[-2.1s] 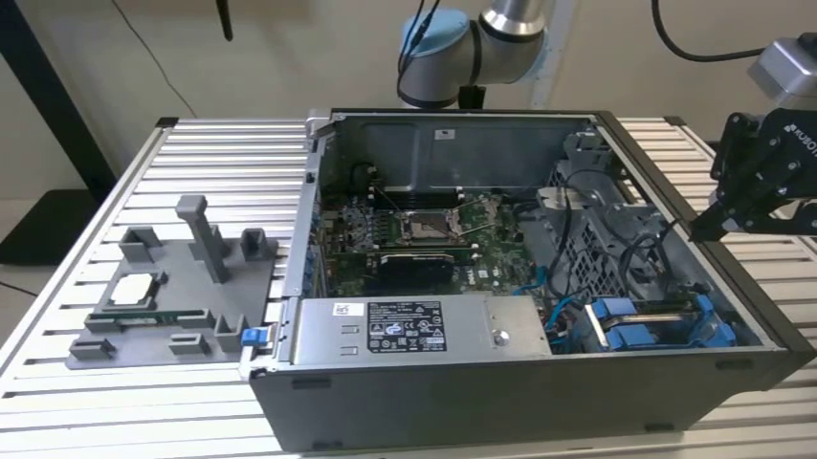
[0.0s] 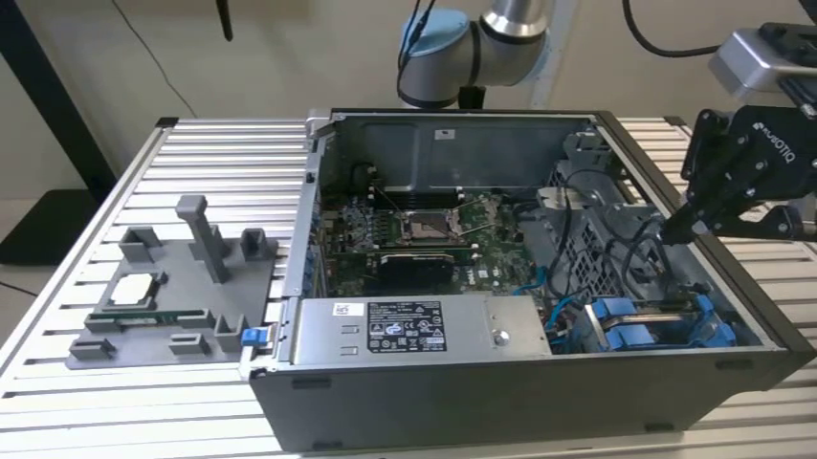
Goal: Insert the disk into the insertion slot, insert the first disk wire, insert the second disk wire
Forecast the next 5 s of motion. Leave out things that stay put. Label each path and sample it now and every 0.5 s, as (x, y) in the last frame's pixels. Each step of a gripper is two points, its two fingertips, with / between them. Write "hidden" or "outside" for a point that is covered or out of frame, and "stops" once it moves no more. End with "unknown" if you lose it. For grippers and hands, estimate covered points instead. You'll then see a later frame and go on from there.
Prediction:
gripper: (674, 234)/(674, 234) (669, 244)/(669, 244) (667, 249)/(667, 249) (665, 252)/(665, 252) (664, 253)/(664, 253) (665, 254)/(665, 254) (667, 258)/(667, 258) (668, 265)/(668, 265) (668, 272)/(668, 272) (664, 278)/(664, 278) (663, 283)/(663, 283)

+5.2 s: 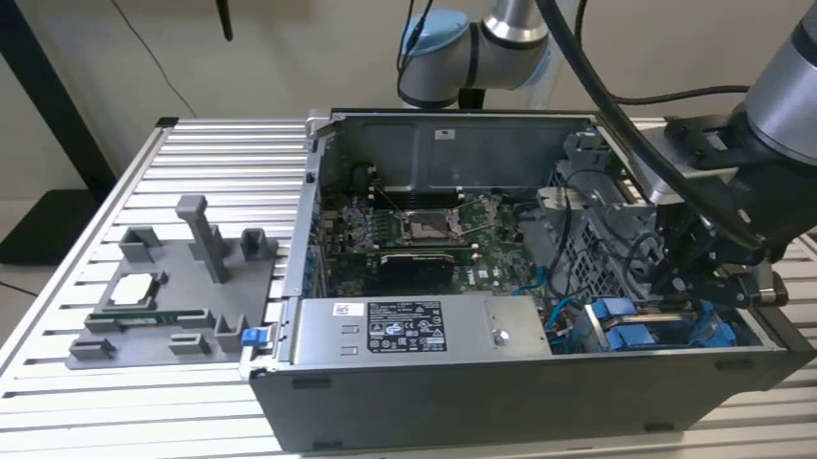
gripper: (662, 285)/(662, 285) (661, 289)/(661, 289) (661, 292)/(661, 292) (662, 293)/(662, 293) (662, 294)/(662, 294) (662, 294)/(662, 294) (661, 296)/(661, 296) (646, 252)/(689, 335) (652, 243)/(697, 326) (658, 234)/(705, 318) (663, 227)/(711, 311)

